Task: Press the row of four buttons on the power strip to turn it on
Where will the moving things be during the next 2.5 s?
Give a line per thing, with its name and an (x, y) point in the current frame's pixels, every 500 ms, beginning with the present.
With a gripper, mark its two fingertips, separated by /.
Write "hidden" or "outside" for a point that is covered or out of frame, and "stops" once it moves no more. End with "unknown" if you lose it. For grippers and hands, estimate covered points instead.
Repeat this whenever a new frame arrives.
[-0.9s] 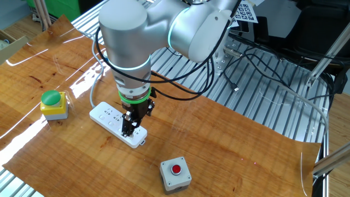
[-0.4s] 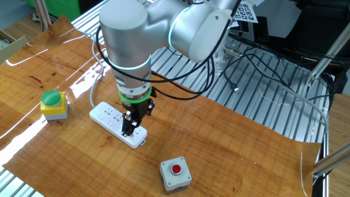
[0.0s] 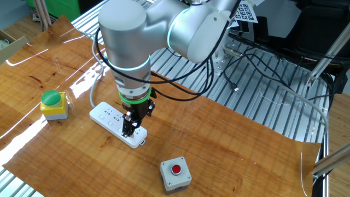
gripper: (132, 136)/(149, 116) (132, 138)/(149, 118) (132, 131)/(148, 109) (133, 128)/(144, 105) (136, 120)/(135, 104) (128, 113)/(126, 111)

